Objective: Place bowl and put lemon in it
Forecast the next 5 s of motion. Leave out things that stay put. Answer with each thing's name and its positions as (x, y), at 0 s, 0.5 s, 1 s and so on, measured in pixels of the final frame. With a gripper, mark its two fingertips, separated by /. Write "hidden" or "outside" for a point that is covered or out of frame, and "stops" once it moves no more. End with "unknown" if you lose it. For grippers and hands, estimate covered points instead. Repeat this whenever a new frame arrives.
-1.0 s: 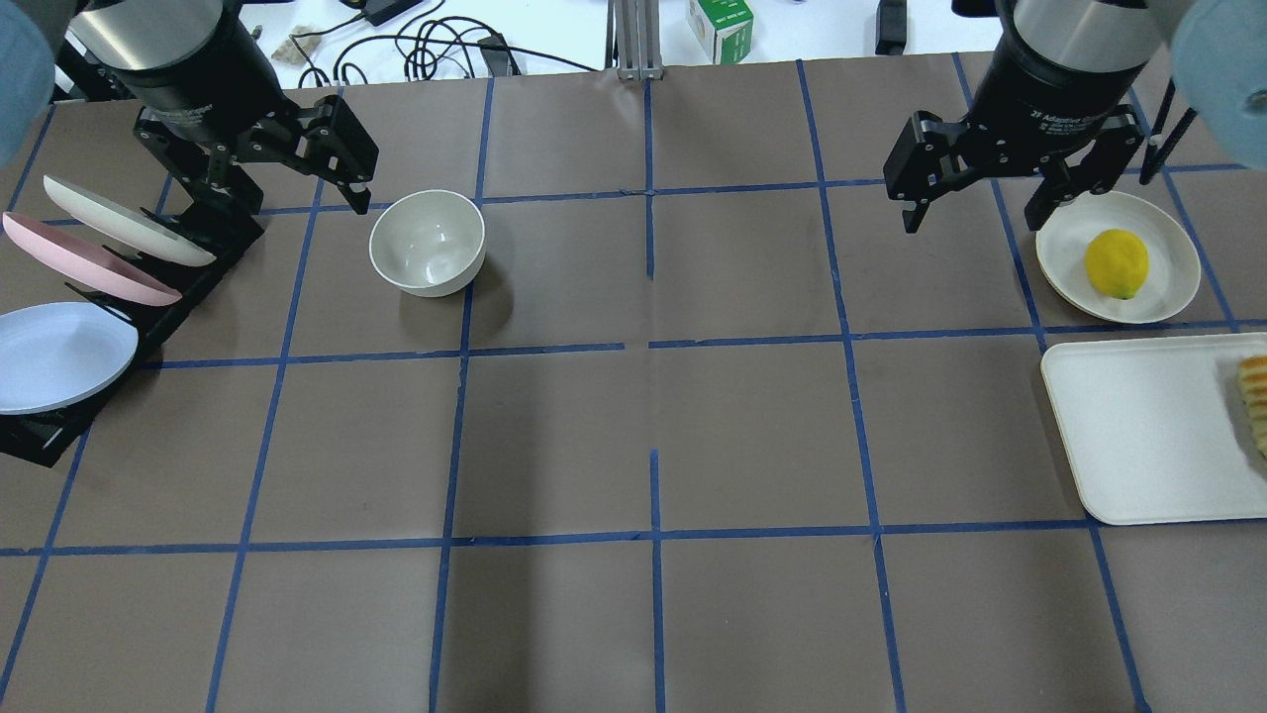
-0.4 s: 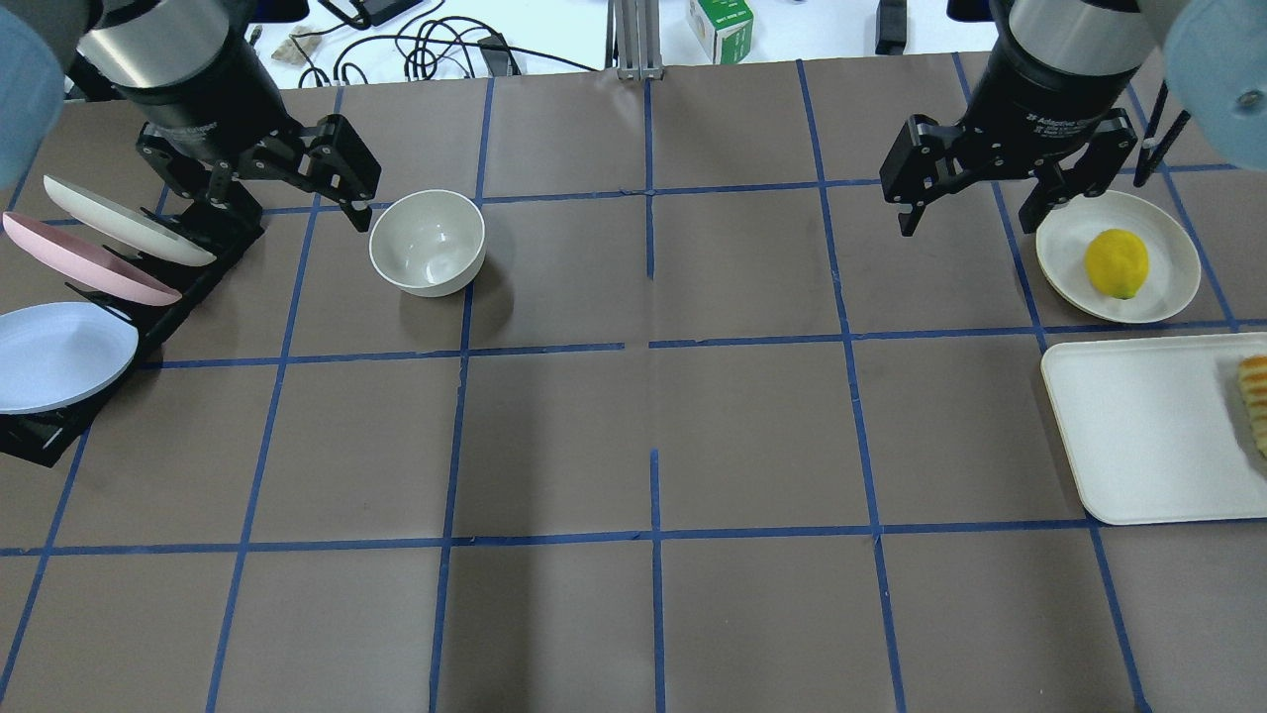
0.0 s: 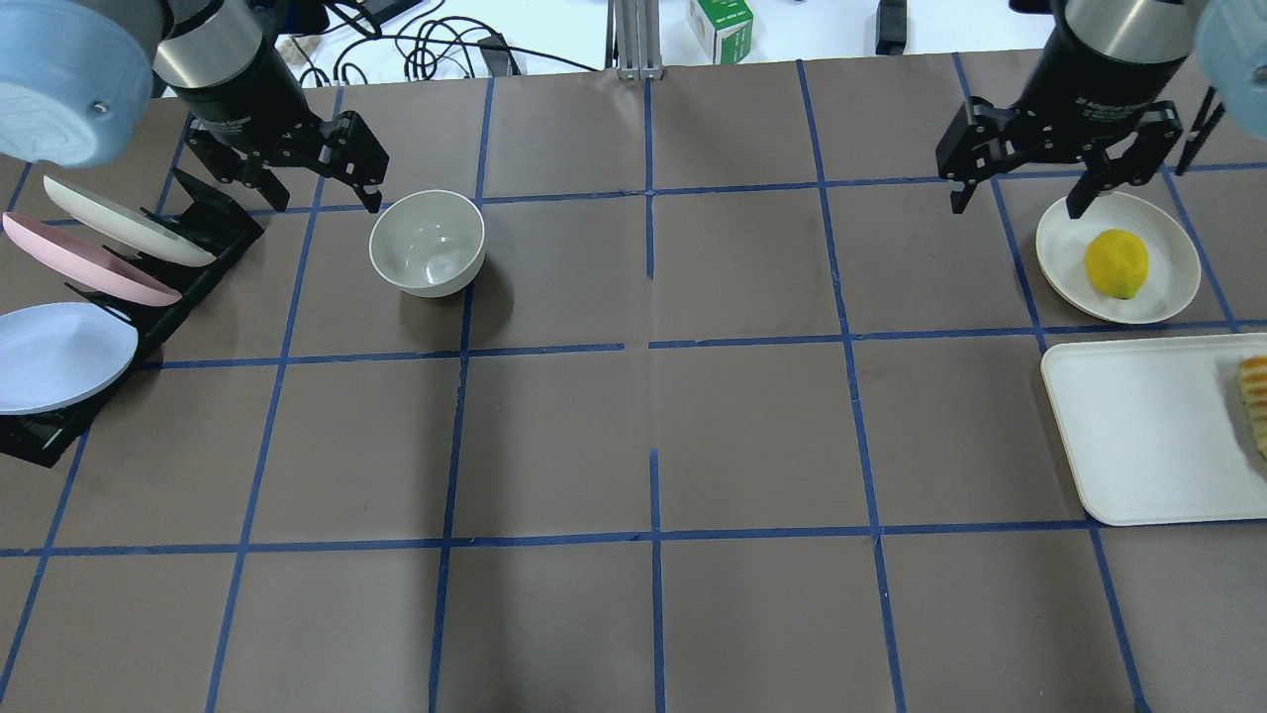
white bowl: (428, 244) (428, 244) (428, 244) (428, 244) (439, 234) (533, 229) (645, 262) (652, 292) (655, 305) stops
yellow lemon: (1116, 261) (1116, 261) (1116, 261) (1116, 261) (1123, 266) (1142, 249) (1119, 209) (962, 193) (841, 199) (750, 222) (670, 253)
robot's left gripper: (290, 206)/(374, 206) (321, 203)/(386, 201) (346, 240)/(403, 240) (363, 255)/(405, 254) (389, 251)/(391, 251) (477, 231)/(477, 231) (595, 285)/(595, 285) (603, 313)/(603, 313) (586, 313)/(605, 311) (453, 249)/(529, 245) (347, 215)/(434, 214)
robot's right gripper: (960, 208)/(1066, 212) (1091, 197)/(1181, 200) (1100, 219)/(1177, 216) (1075, 249)/(1145, 246) (1085, 274)/(1138, 272) (1108, 263)/(1156, 261) (1096, 209)/(1151, 209) (939, 187)/(996, 190) (803, 207)/(859, 212) (724, 220)/(776, 228) (645, 256)/(692, 265)

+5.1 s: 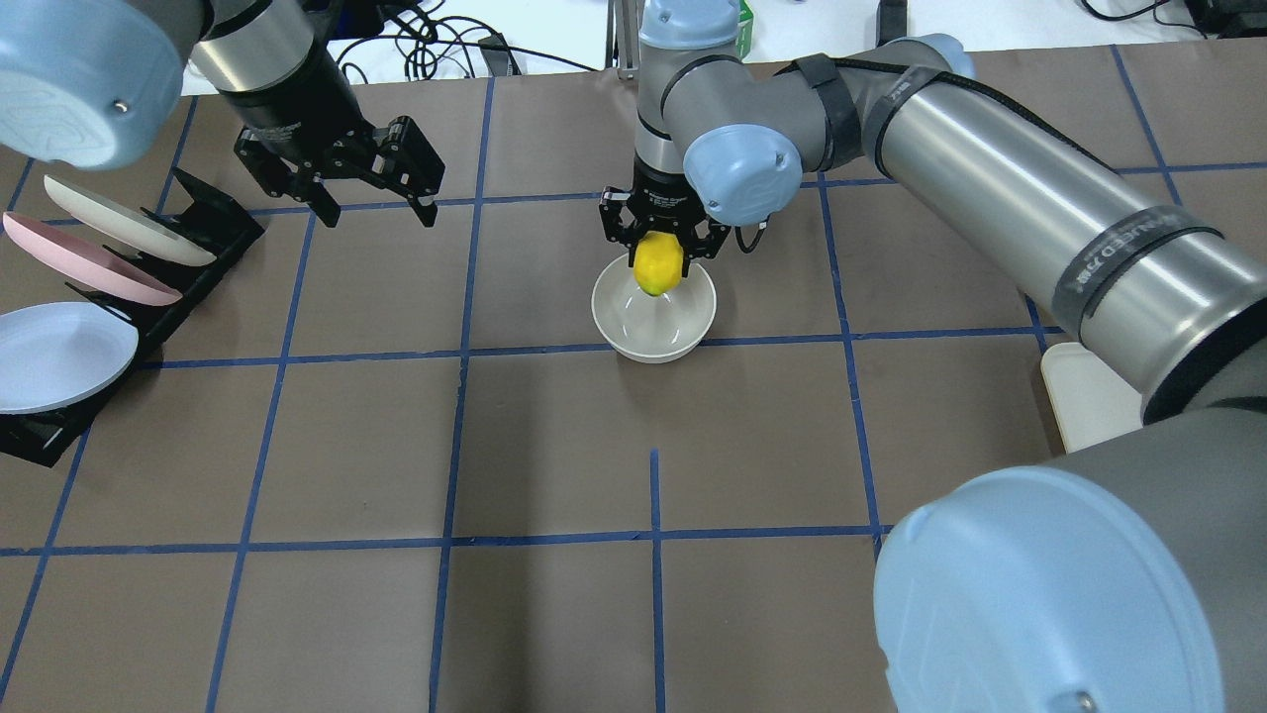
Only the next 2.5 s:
yellow lemon: (657, 261) (650, 297) (652, 311) (638, 317) stops
robot's left gripper: (341, 220)/(429, 219) (302, 229)/(395, 230) (286, 231)/(383, 231) stops
robot's right gripper: (637, 264)/(684, 273) (629, 300)/(674, 308) (628, 308)/(682, 316) (632, 263)/(706, 276) (778, 188)/(867, 208) (893, 188)/(999, 209)

